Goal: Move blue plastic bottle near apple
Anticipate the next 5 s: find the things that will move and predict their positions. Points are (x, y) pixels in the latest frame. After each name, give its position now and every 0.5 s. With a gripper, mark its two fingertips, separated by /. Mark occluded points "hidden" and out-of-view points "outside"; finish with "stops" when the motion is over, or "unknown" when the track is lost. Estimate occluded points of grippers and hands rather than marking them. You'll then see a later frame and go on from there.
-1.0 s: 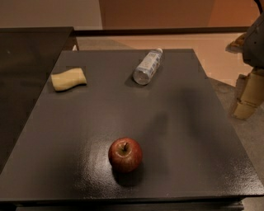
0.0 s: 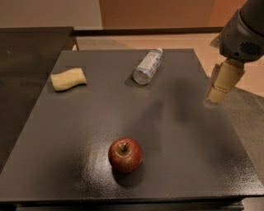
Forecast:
robot gripper: (210, 105)/(211, 44) (187, 91)/(199, 40) (166, 79)/(186, 39) (147, 74)/(183, 42) (137, 71)/(180, 46) (131, 69)/(178, 50) (125, 67)/(176, 55) (126, 72)/(173, 60) (130, 77)/(168, 66) (136, 77)/(161, 71) (139, 77)/(159, 71)

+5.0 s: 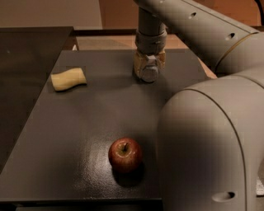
clear plastic bottle with blue label: (148, 66) (148, 64) (148, 63) (145, 62) (144, 65) (145, 72) (145, 84) (146, 97) (150, 109) (150, 117) (150, 126)
robot gripper: (139, 77)/(159, 71) (142, 76)/(160, 68) (146, 76)/(161, 66) (148, 76)/(160, 65) (149, 80)/(160, 68) (152, 88)/(162, 75) (157, 102)/(165, 88) (162, 116)/(169, 101) (168, 130)/(175, 113) (170, 140)/(177, 122) (171, 150)/(178, 131)

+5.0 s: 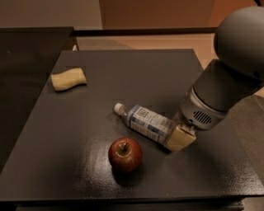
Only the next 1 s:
clear plastic bottle with blue label: (150, 126) (145, 131) (144, 133)
robot gripper: (171, 150)/(178, 131) (165, 160)/(173, 132) (163, 169)/(172, 120)

